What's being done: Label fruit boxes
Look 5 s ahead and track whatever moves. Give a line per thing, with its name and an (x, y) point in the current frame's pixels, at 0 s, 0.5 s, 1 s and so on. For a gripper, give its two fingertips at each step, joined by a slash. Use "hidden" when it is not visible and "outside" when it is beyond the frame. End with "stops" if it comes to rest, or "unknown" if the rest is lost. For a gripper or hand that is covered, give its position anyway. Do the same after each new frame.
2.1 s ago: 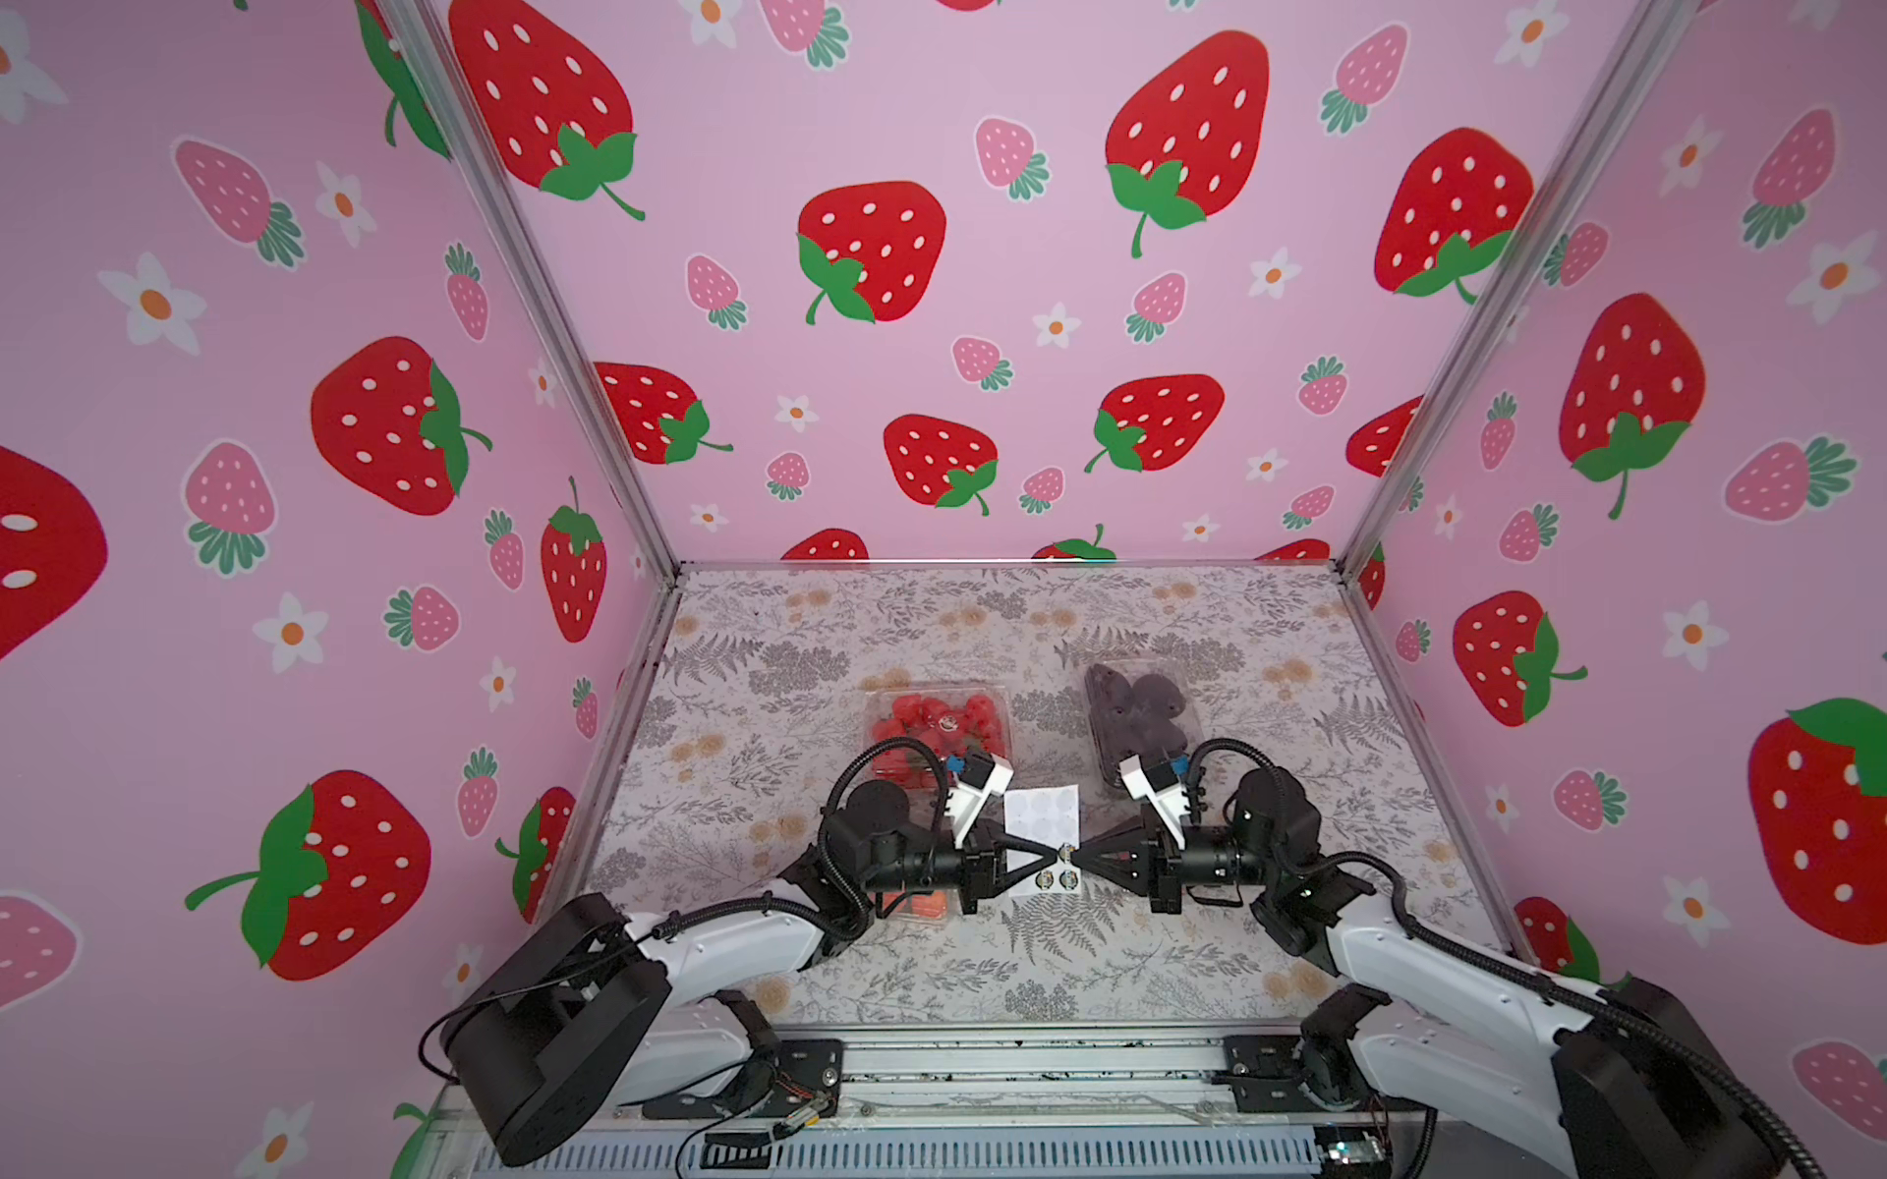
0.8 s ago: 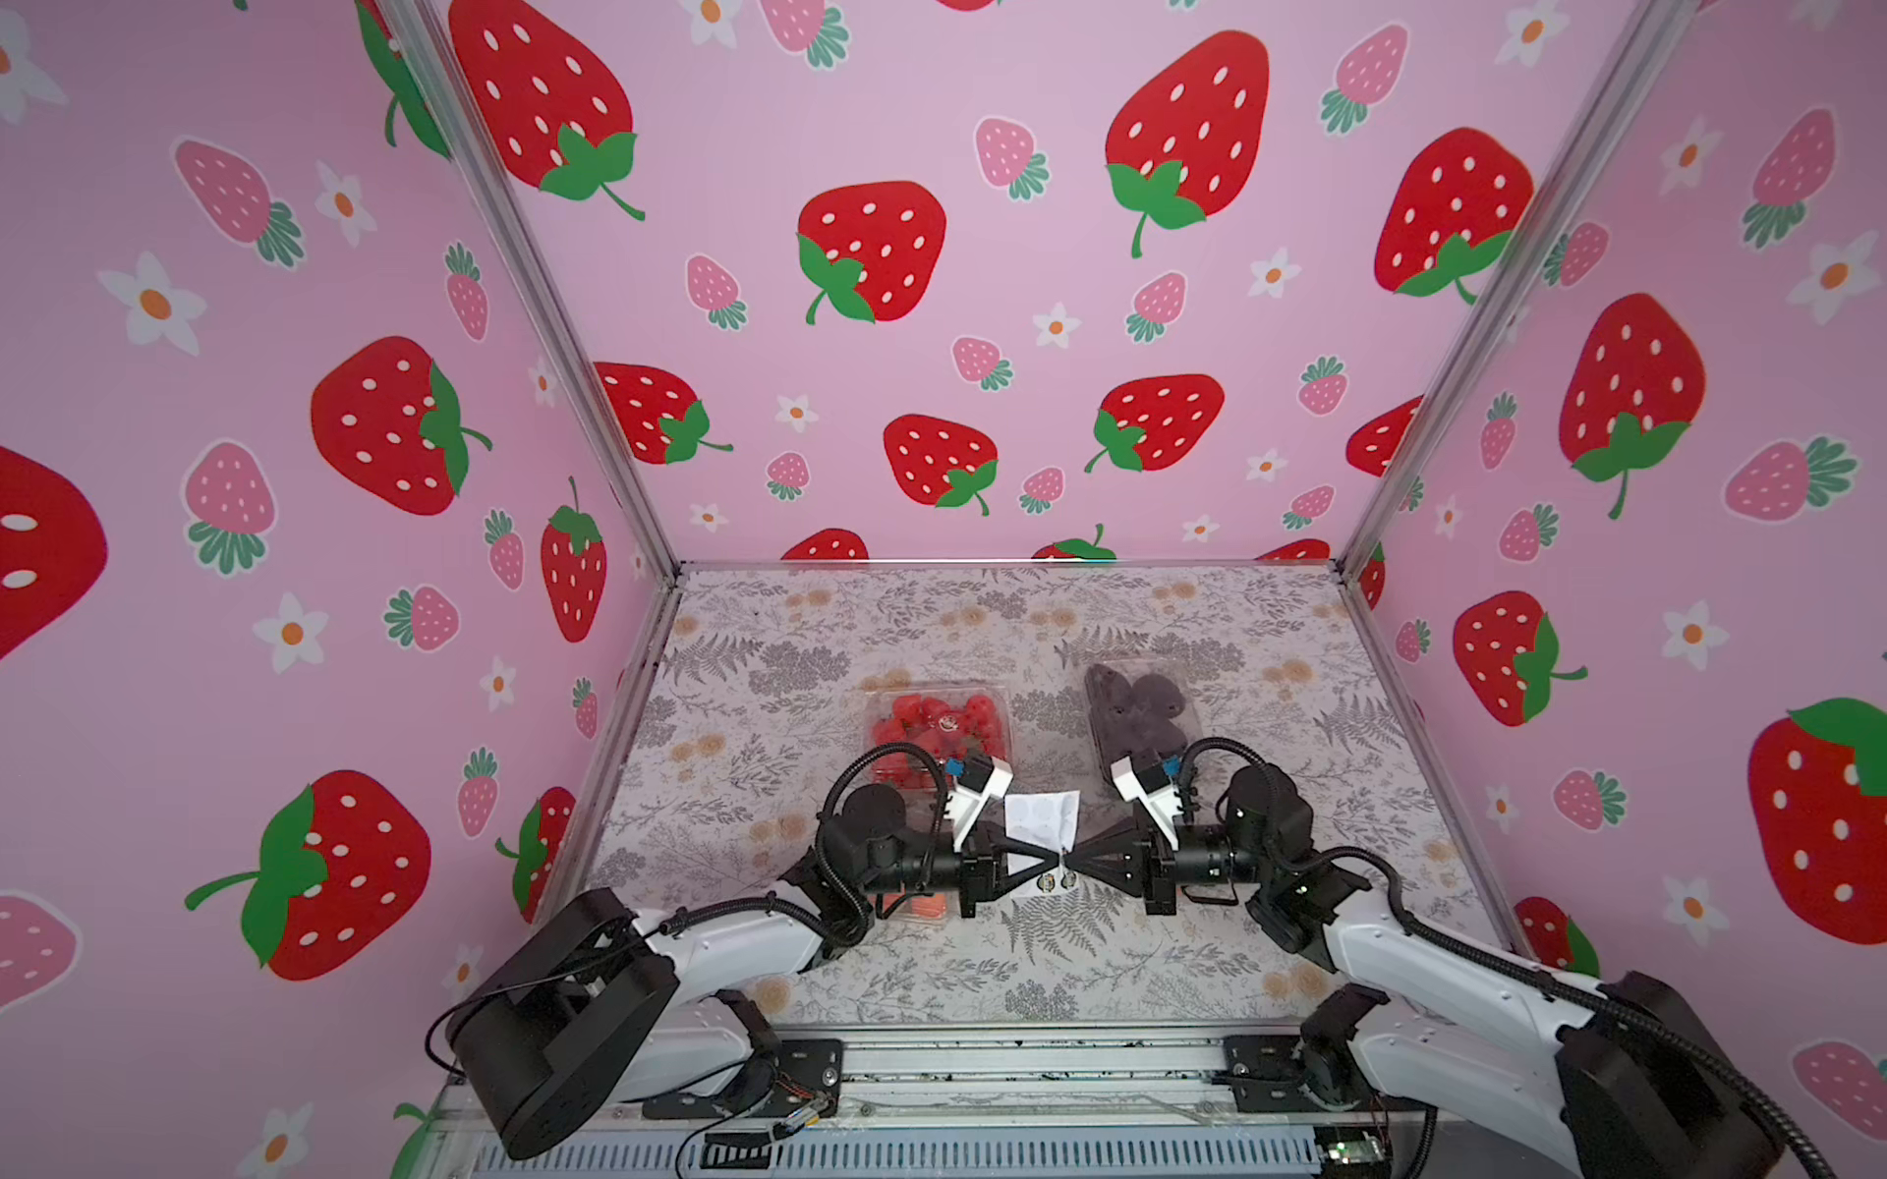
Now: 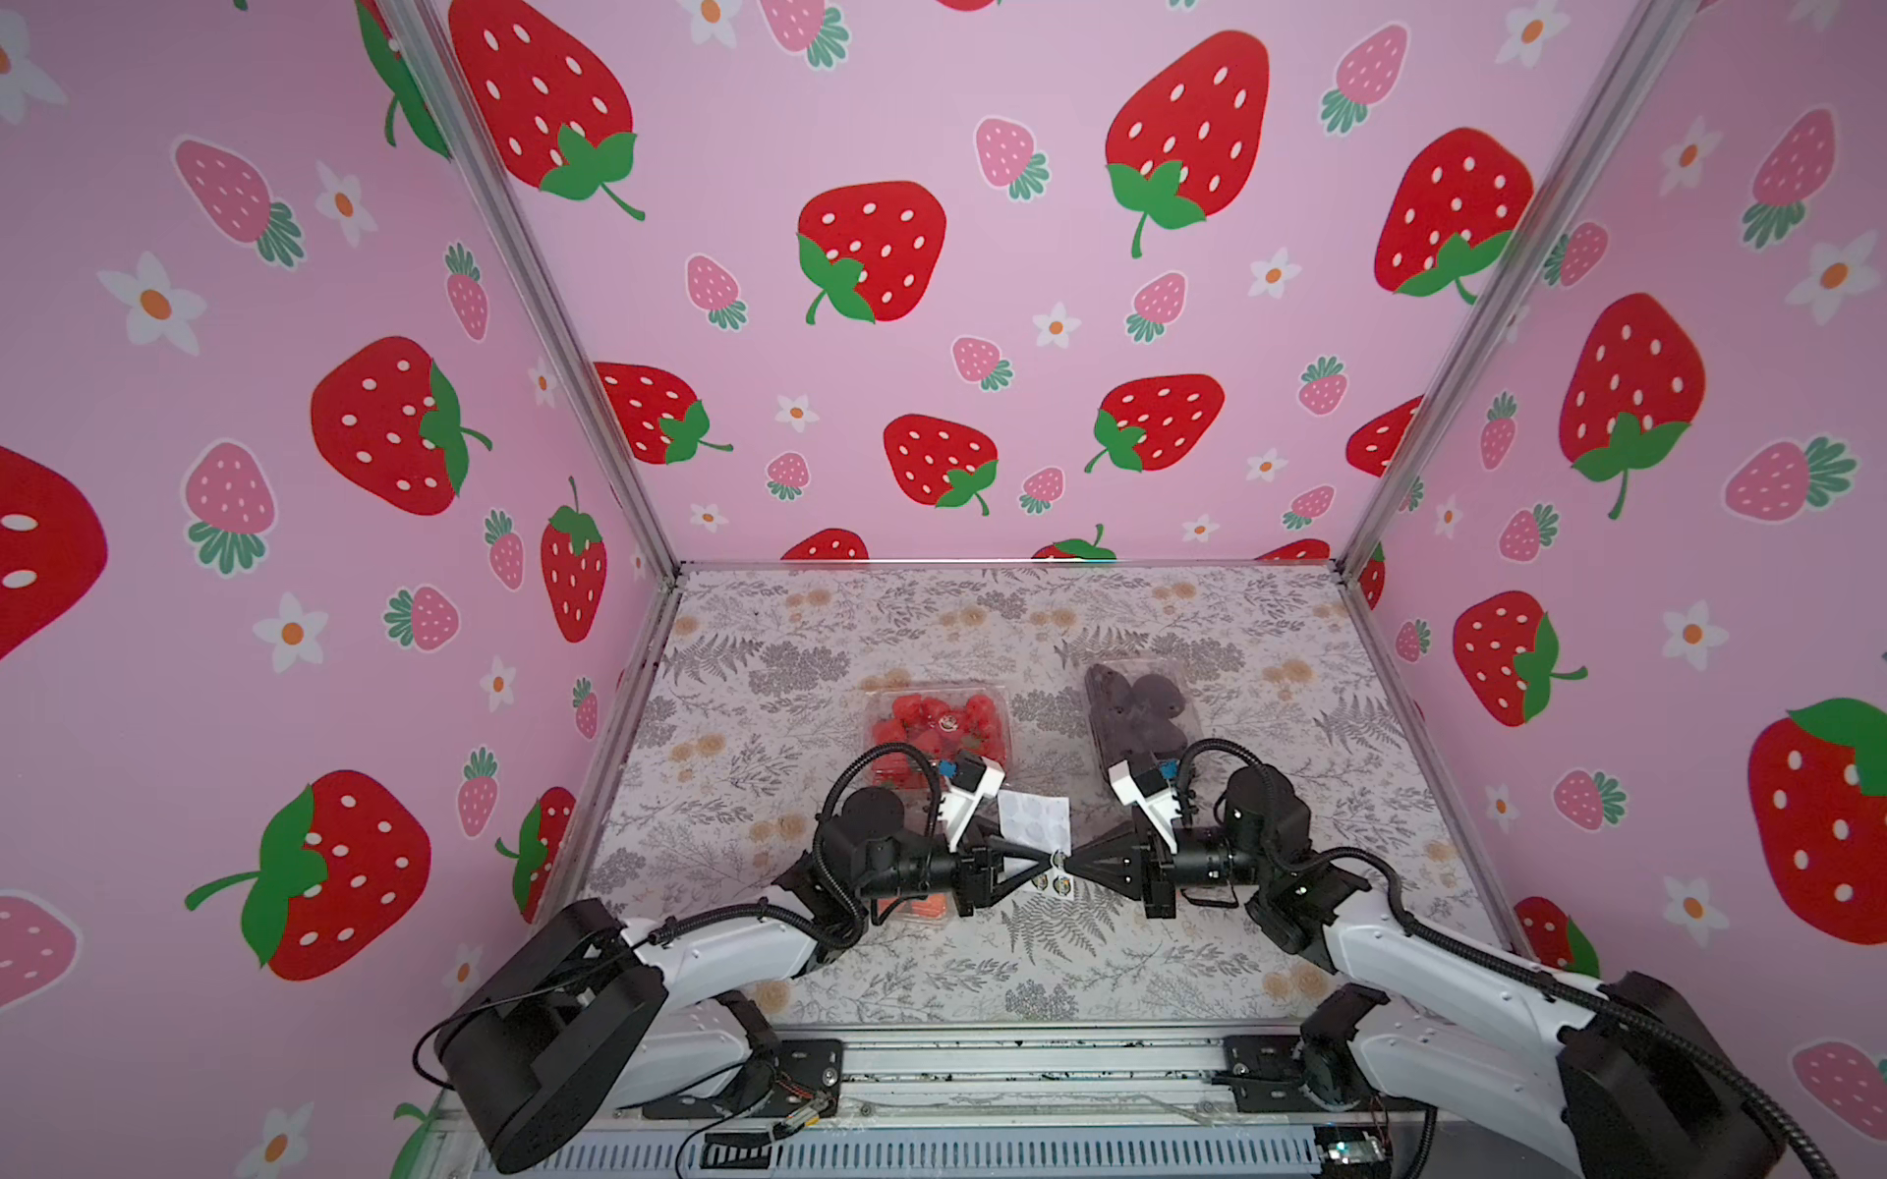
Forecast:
robot's right gripper: (1064, 866)/(1064, 865) (1064, 867)/(1064, 865) (1063, 868)/(1063, 867) (1062, 868)/(1062, 866) (1065, 863)/(1065, 862) (1081, 834)/(1099, 813) (1063, 840)/(1084, 822) (1055, 836)/(1066, 827) (1050, 839)/(1056, 834) (1061, 834)/(1062, 833) (1064, 841)/(1075, 831)

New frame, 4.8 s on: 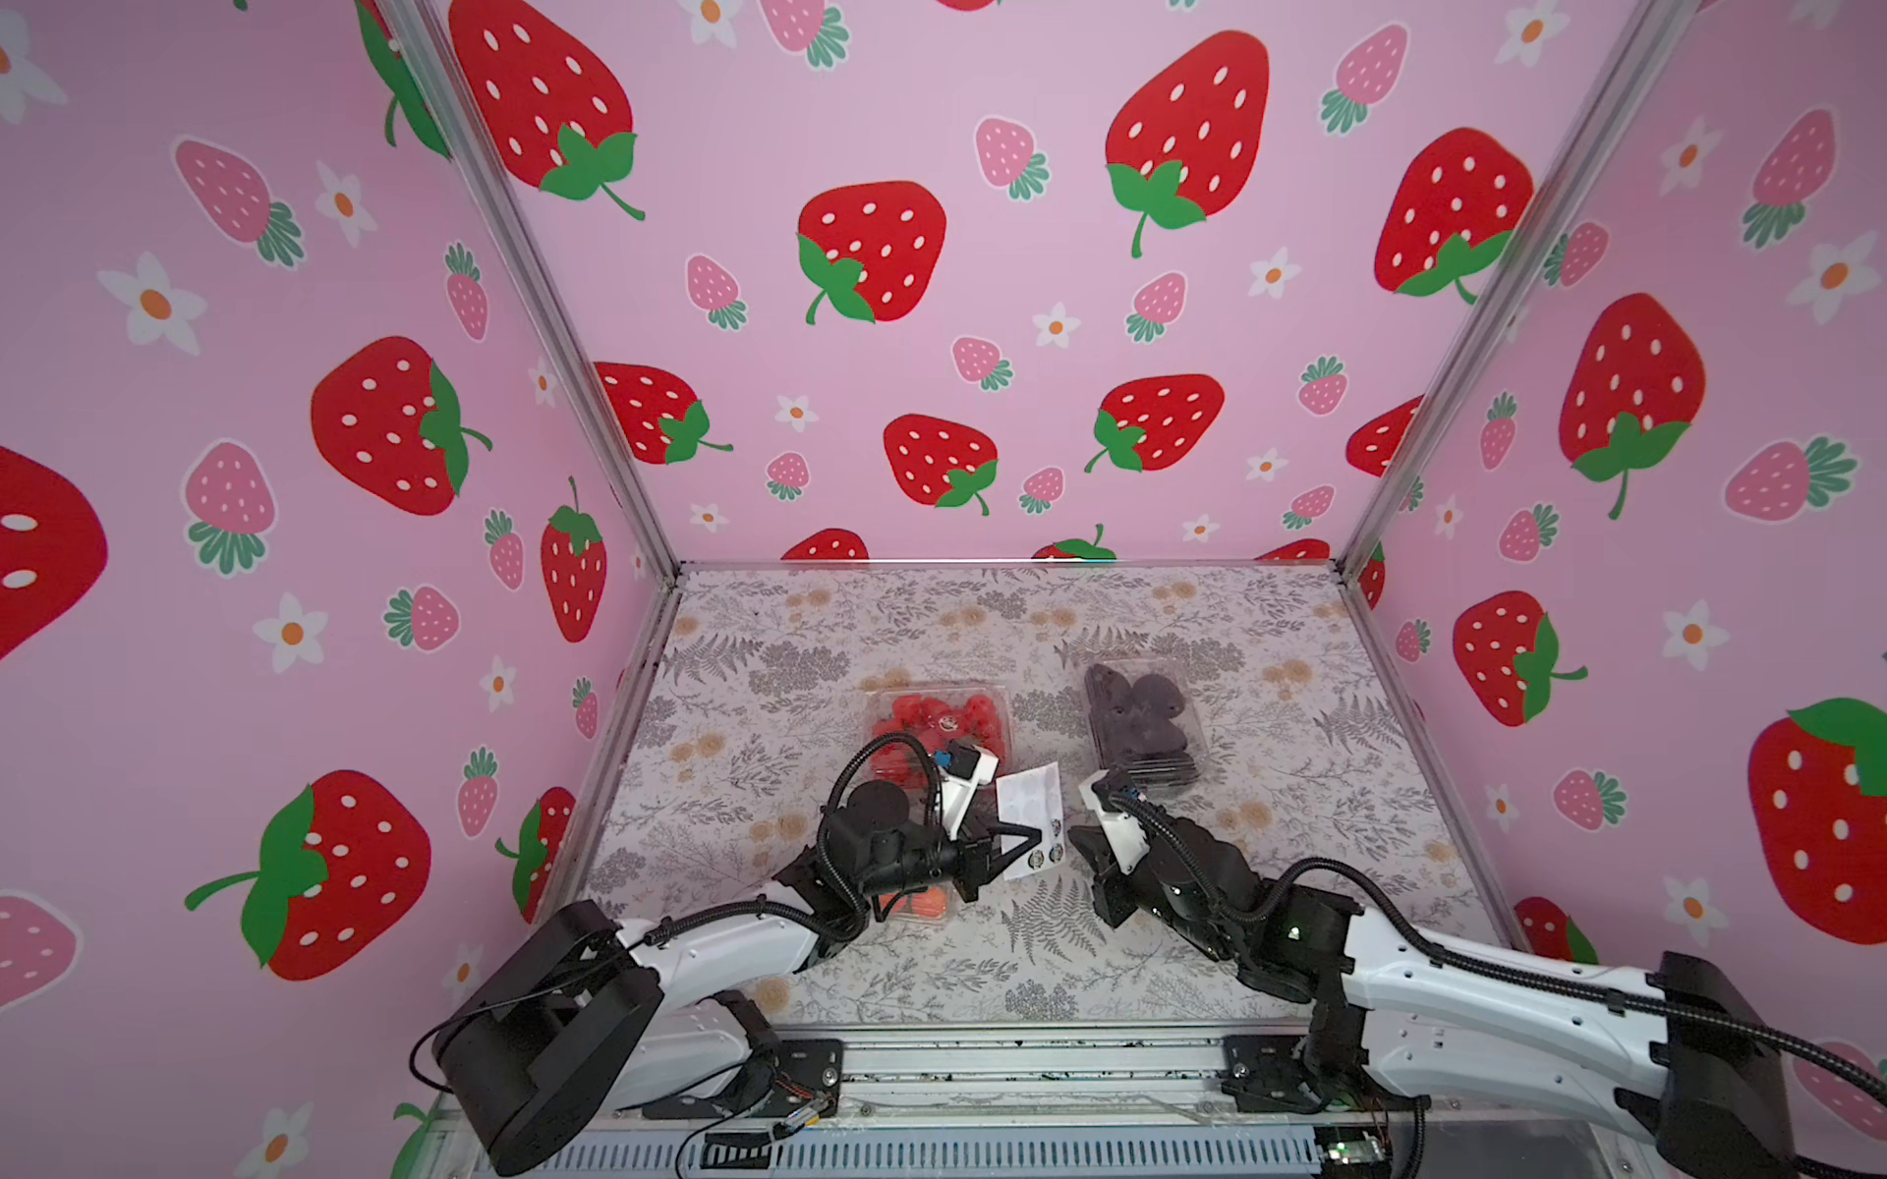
white sticker sheet: (1029, 822) (1029, 824) (1029, 825) (1041, 829) (1047, 842) (1043, 860) stops
small round fruit label: (1056, 834) (1053, 838) (1063, 835) (1091, 819) hidden hidden hidden hidden hidden hidden hidden
robot's left gripper: (1038, 836)/(1039, 837) (1037, 839)/(1038, 840) (1037, 839)/(1038, 840) (1037, 840)/(1038, 841) (1058, 866)/(1060, 868) (1023, 856)/(1067, 871) (1002, 827)/(1071, 852) (1040, 749)/(1110, 773) (1052, 752)/(1120, 777) (1093, 706)/(1120, 712) (1111, 698)/(1128, 701)
robot's right gripper: (1072, 832)/(1074, 831) (1043, 852)/(1058, 836) (1060, 828)/(1062, 827) (1084, 820)/(1085, 819) (1134, 784)/(1136, 783) (1142, 768)/(1144, 768) (1158, 724)/(1160, 724) (1154, 715)/(1155, 715) (1130, 716)/(1161, 711) (1165, 693)/(1168, 693) (1144, 706)/(1146, 706)

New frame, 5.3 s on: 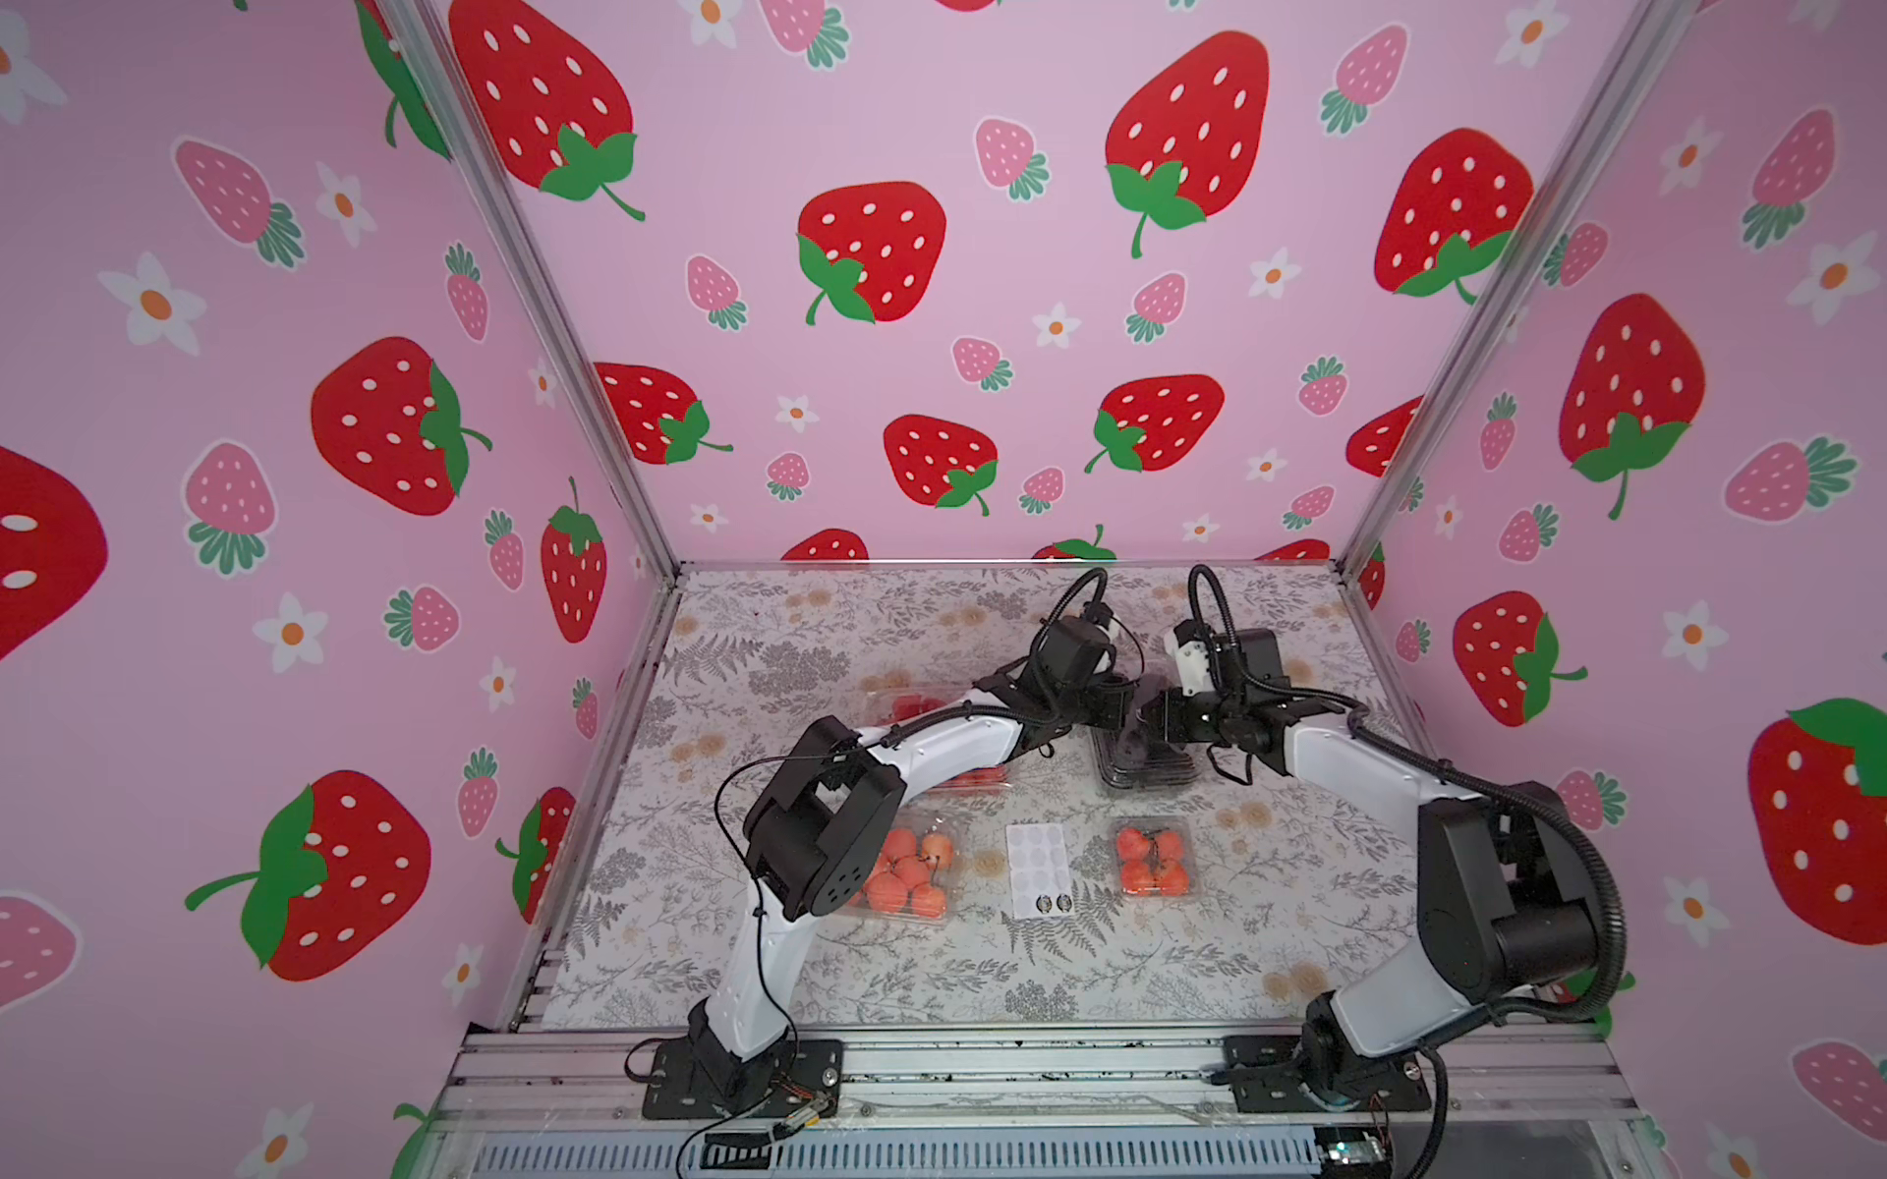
robot's left gripper: (1120, 691)/(1137, 694) (1139, 696)/(1153, 699) (1150, 717)/(1157, 719) (1129, 709)/(1140, 711) (1053, 706)/(1119, 725) (957, 779)/(1025, 796) (941, 832)/(1004, 848) (953, 830)/(1015, 847) (933, 824)/(994, 835) (934, 831)/(994, 839) (980, 829)/(1035, 839)
robot's right gripper: (1143, 711)/(1144, 711) (1158, 726)/(1160, 726) (1181, 722)/(1184, 722) (1163, 724)/(1199, 725) (1148, 752)/(1206, 736) (1052, 853)/(1112, 815) (1013, 904)/(1070, 861) (1013, 898)/(1072, 861) (1008, 876)/(1052, 851) (1031, 869)/(1051, 857) (1038, 841)/(1051, 832)

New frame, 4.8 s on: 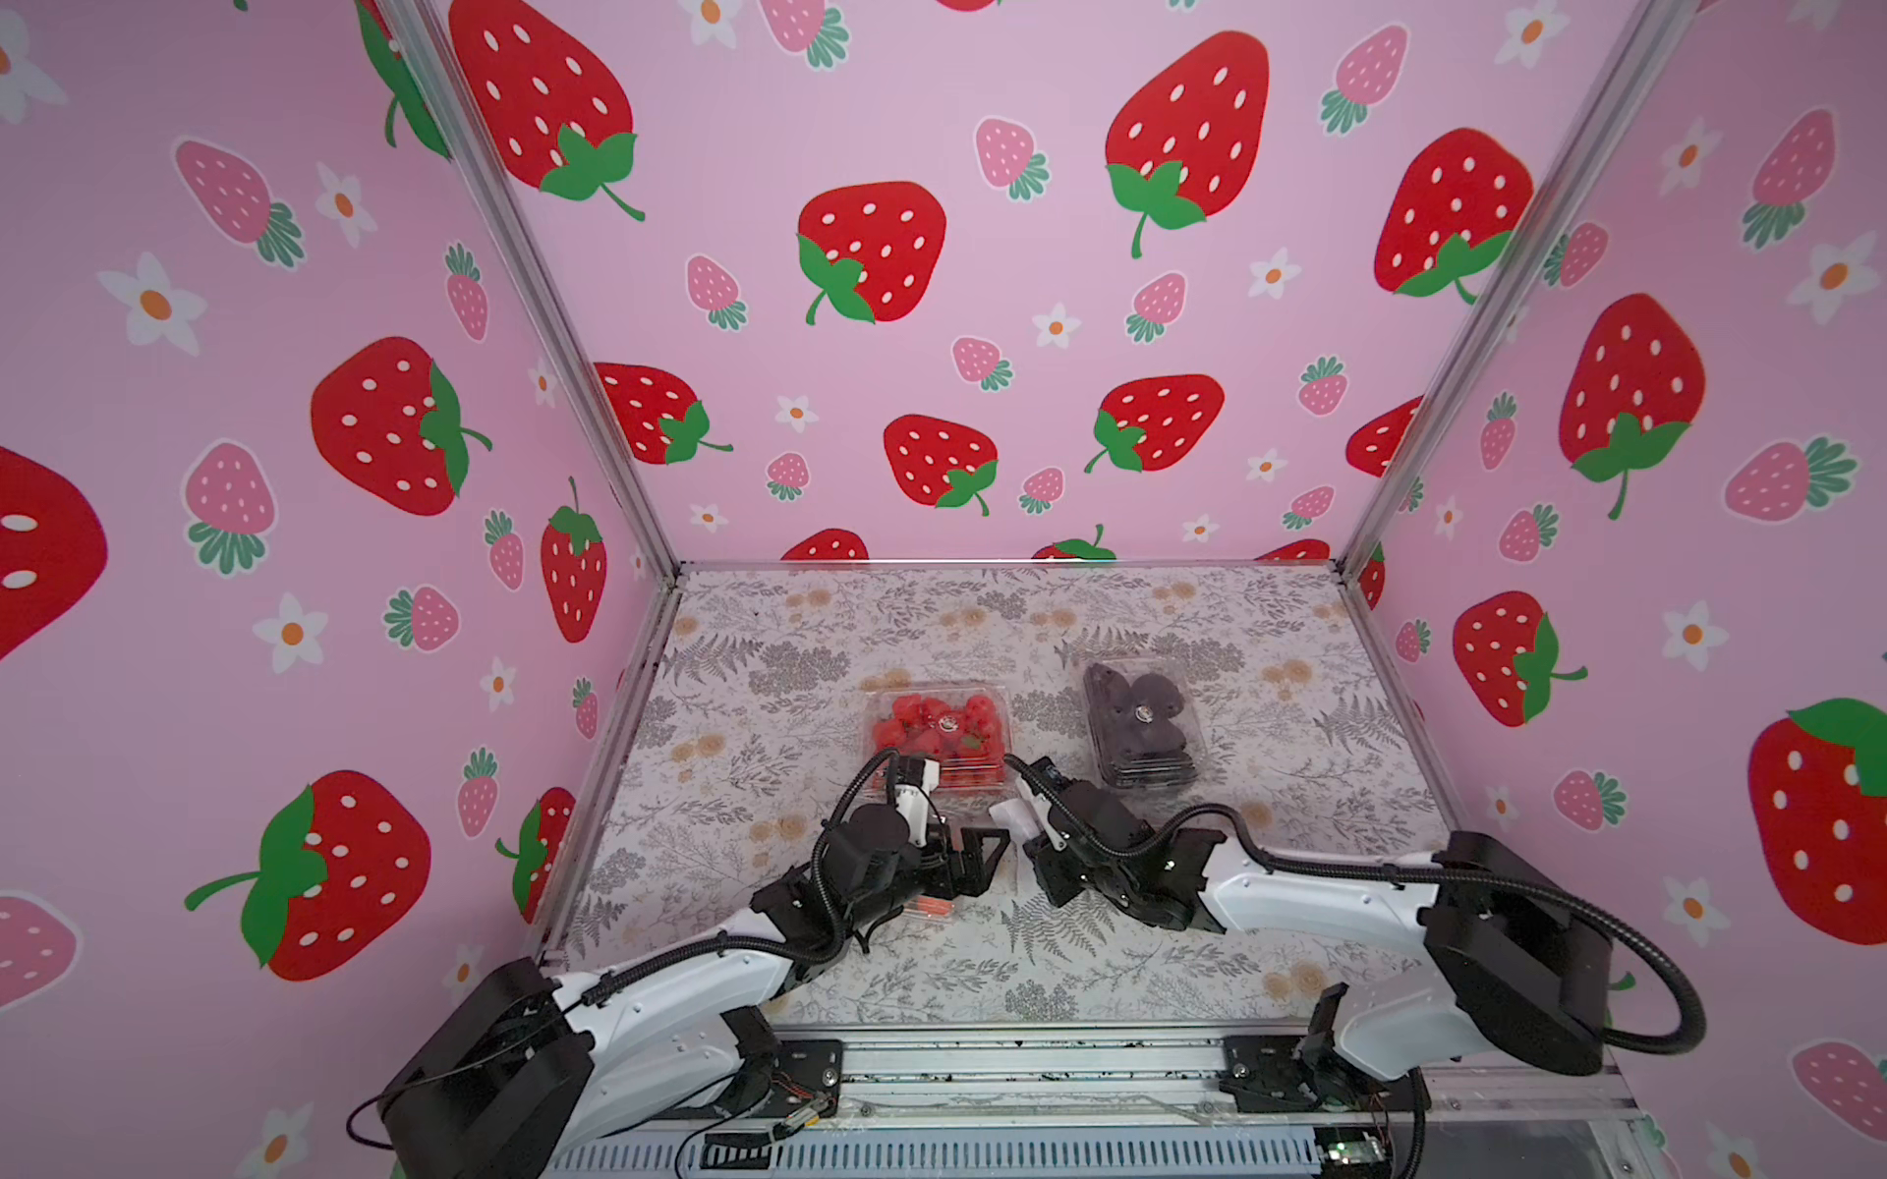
white sticker sheet: (1029, 840) (1039, 829) (1029, 829) (1029, 816) (1046, 802) (1052, 797) (1063, 787) stops
robot's left gripper: (951, 831)/(1007, 837) (969, 809)/(1025, 819) (1018, 812)/(1044, 823) (1034, 813)/(1035, 814) (1050, 777)/(1051, 778) (1059, 781)/(1060, 782) (1054, 765)/(1067, 776) (1052, 802)/(1065, 821) (1049, 824)/(1052, 829) (1052, 831)/(1053, 832) (1065, 835)/(1066, 836)
robot's right gripper: (1027, 846)/(1041, 838) (1043, 841)/(1054, 833) (1031, 847)/(1040, 838) (1028, 844)/(1060, 811) (1064, 837)/(1088, 793) (1064, 837)/(1068, 818) stops

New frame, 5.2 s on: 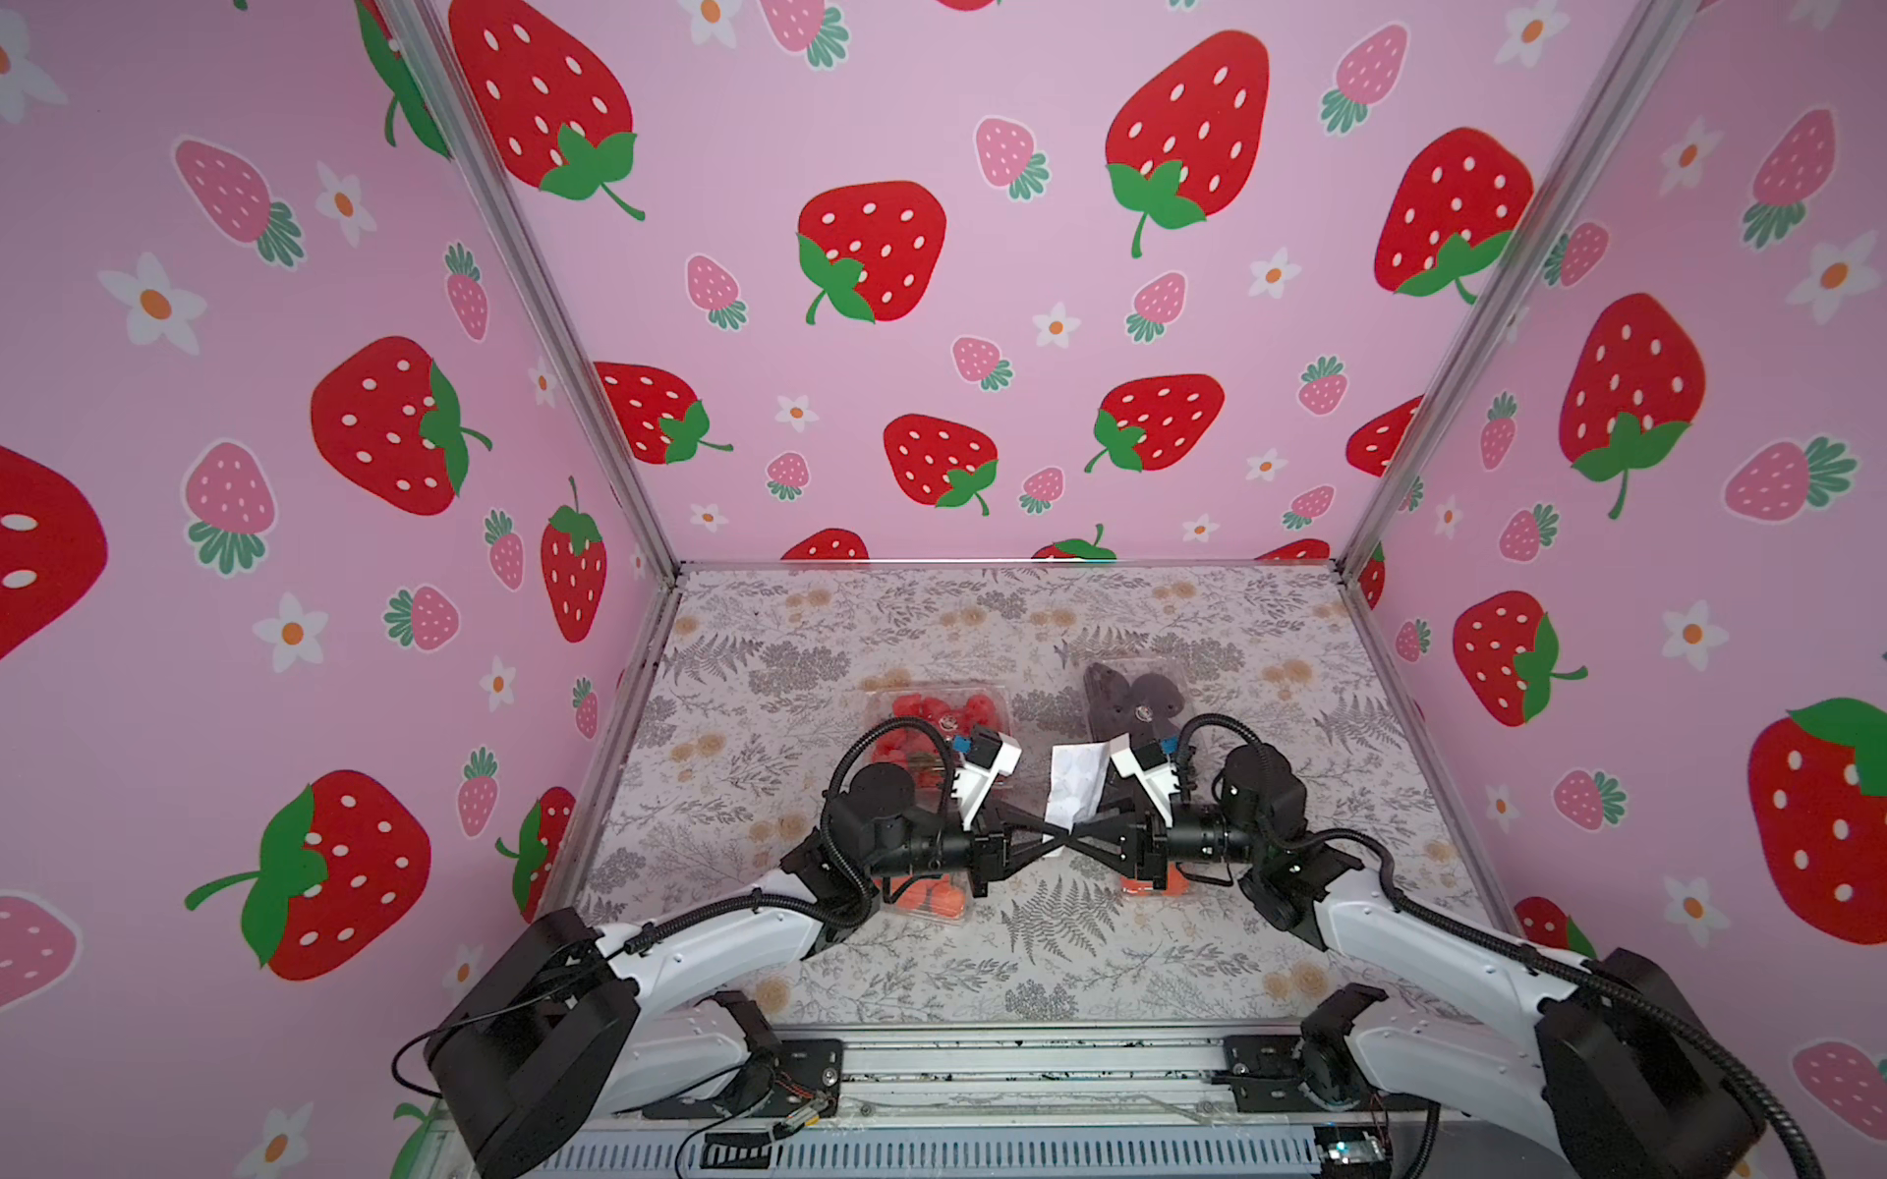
robot's right gripper: (1062, 837)/(1063, 823) (1075, 847)/(1075, 831) (1082, 848)/(1081, 831) (1081, 842)/(1081, 840) stops

